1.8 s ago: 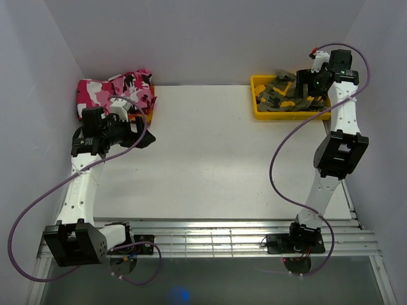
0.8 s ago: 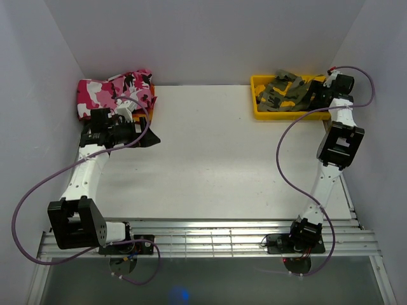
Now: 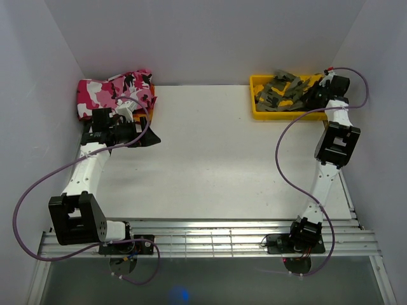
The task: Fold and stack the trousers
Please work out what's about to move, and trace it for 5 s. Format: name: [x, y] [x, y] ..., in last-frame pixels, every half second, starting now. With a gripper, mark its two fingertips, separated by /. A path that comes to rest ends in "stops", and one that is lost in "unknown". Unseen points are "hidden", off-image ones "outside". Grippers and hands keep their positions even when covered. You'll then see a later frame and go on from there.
green and yellow camouflage trousers: [288, 93] [299, 81] [305, 69] [293, 59] [258, 82] [219, 168] [219, 178] [219, 178] [219, 178] [213, 174] [220, 167]
robot's left gripper: [146, 140]/[160, 140] [145, 139]/[159, 139] [145, 136]/[159, 136] [145, 127]/[159, 130] [140, 124]/[155, 127] [136, 133]/[153, 135] [154, 158]/[166, 168] [190, 179]/[198, 195] [192, 186]/[195, 191] [164, 169]/[164, 169] [155, 117]/[164, 124]
robot's right gripper: [301, 98]/[302, 98] [319, 45]/[319, 46] [318, 15]/[319, 16] outside outside [222, 110]/[223, 110] [225, 138]/[237, 122] [257, 162]/[272, 155] [258, 174]/[260, 174] [286, 163]/[286, 163] [323, 162]/[323, 162]

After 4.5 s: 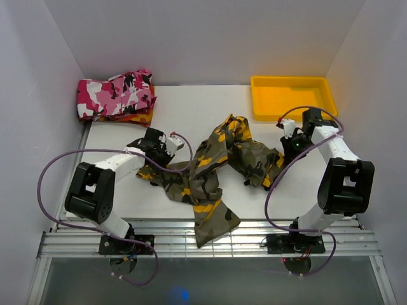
green and yellow camouflage trousers: [212, 173] [220, 167] [222, 166] [221, 164] [217, 156] [214, 152] [212, 152] [214, 147] [213, 156] [211, 149] [217, 153]
robot's left gripper: [164, 169]/[164, 169] [155, 117]/[164, 124] [167, 171]/[172, 184] [160, 202]/[162, 207] [124, 165]/[124, 165] [113, 147]/[113, 147] [115, 149]/[115, 149] [116, 152]/[116, 152] [104, 162]/[104, 162] [91, 143]/[91, 143] [91, 150]/[91, 150]
robot's right gripper: [286, 163]/[286, 163] [323, 162]/[323, 162] [325, 156]/[325, 156] [327, 152]/[327, 152] [322, 144]/[322, 144] [318, 114]/[328, 106] [294, 143]/[301, 137] [303, 125]/[303, 125] [310, 157]/[310, 157] [318, 129]/[318, 129] [317, 146]/[317, 146]

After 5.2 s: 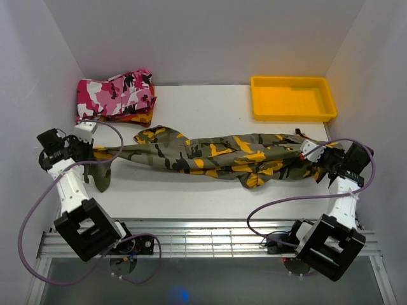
green and yellow camouflage trousers: [219, 157] [218, 158] [216, 160] [215, 161] [216, 160] [216, 156] [211, 166] [212, 166] [214, 158] [214, 149] [207, 155]
robot's left gripper: [92, 153]/[92, 153] [104, 162]/[112, 169] [114, 156]/[121, 159] [111, 162]/[121, 165] [113, 154]/[122, 157] [118, 165]/[126, 170] [127, 155]/[135, 161] [165, 126]/[173, 133] [171, 134]/[171, 134] [111, 106]/[111, 106] [110, 132]/[123, 133]
robot's right gripper: [322, 149]/[323, 147] [327, 150]/[339, 130] [311, 125]/[326, 119] [300, 148]/[316, 146] [299, 141]/[300, 140] [303, 121]/[303, 120] [309, 165]/[309, 165] [311, 154]/[312, 153] [315, 145]/[315, 144] [314, 134]/[314, 133] [322, 148]/[332, 132]

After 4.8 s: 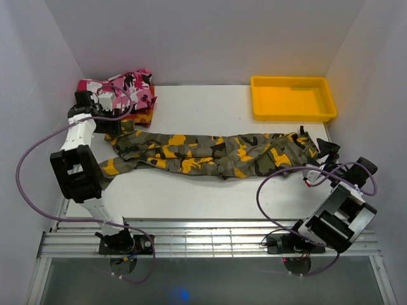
green and yellow camouflage trousers: [207, 155] [207, 155] [207, 155] [207, 155] [206, 155] [204, 155] [214, 162] [215, 163] [216, 162] [216, 159] [216, 156]
robot's left gripper: [108, 131]/[121, 131] [136, 137]/[146, 144] [157, 139]/[165, 144] [141, 141]/[151, 146] [127, 141]/[138, 143] [121, 146]/[132, 148] [113, 155]/[126, 158] [110, 173]/[123, 174] [107, 182]/[119, 185] [95, 170]/[106, 174] [93, 178]/[102, 186]
robot's right gripper: [309, 155]/[318, 139] [325, 128]/[338, 107] [298, 132]/[308, 123] [290, 135]/[300, 130] [298, 140]/[298, 140] [315, 137]/[315, 137] [324, 199]/[332, 180] [310, 165]/[320, 153] [301, 176]/[311, 170] [310, 154]/[322, 148] [310, 148]/[324, 141]

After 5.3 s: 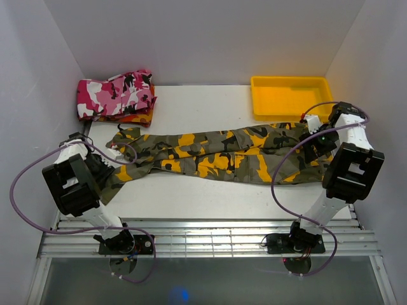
green and yellow camouflage trousers: [216, 156] [215, 155] [214, 153] [212, 153] [211, 153] [214, 160] [216, 164] [215, 165] [213, 166] [211, 167] [210, 167]
robot's left gripper: [96, 183]/[102, 189] [98, 181]/[98, 181] [72, 120]/[72, 120] [98, 198]/[98, 198] [76, 171]/[76, 171] [85, 169]/[85, 169] [95, 203]/[100, 210] [90, 180]/[93, 182] [97, 194]/[101, 195] [81, 174]/[88, 175] [89, 184]/[96, 185]
robot's right gripper: [307, 162]/[318, 156] [304, 180]/[314, 175] [309, 181]/[319, 177] [310, 180]/[320, 175] [298, 184]/[303, 184] [332, 169]/[332, 169] [334, 190]/[342, 188] [336, 174]/[338, 173] [318, 190]/[320, 190] [324, 169]/[326, 168] [316, 181]/[318, 180]

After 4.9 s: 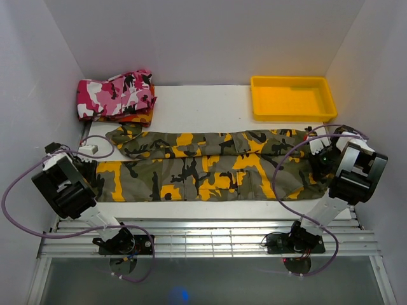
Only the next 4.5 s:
green and yellow camouflage trousers: [210, 167] [209, 172] stops
robot's left gripper: [89, 184]/[96, 185] [76, 195]/[83, 195] [70, 171]/[81, 174] [112, 137]/[119, 144] [125, 144]/[126, 146] [118, 137]/[118, 137] [101, 132]/[101, 132] [111, 128]/[111, 128] [103, 129]/[113, 133] [113, 149]/[116, 157]
robot's right gripper: [315, 180]/[318, 179] [322, 188]/[324, 187] [328, 168]/[337, 162] [303, 151]/[315, 145] [301, 151]/[314, 145] [308, 146]/[309, 146] [320, 140]/[320, 140] [321, 145]/[321, 145] [331, 144]/[331, 144] [331, 146]/[331, 146]

